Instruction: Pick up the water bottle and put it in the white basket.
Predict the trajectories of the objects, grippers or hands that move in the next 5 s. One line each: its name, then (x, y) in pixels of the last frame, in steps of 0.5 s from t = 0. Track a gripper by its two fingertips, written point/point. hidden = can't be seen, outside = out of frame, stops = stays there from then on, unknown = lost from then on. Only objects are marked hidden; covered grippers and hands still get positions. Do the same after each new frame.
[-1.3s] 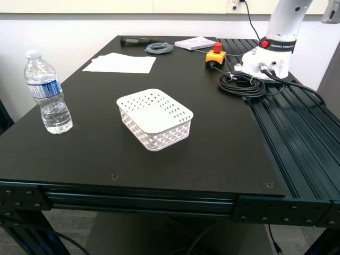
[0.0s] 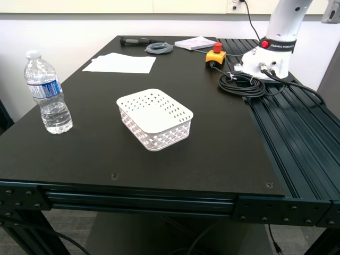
clear plastic water bottle: (48, 94) (48, 94) (48, 94) (46, 93) (48, 93) (49, 94) (53, 93) (82, 66) (135, 63) (148, 73) (151, 85)
black gripper: outside outside (35, 56)/(41, 56) (32, 54)/(54, 53) (22, 49)/(46, 51) (18, 50)/(42, 54) (32, 69)/(50, 71) (64, 36)/(74, 38) (122, 37)/(130, 37) outside outside

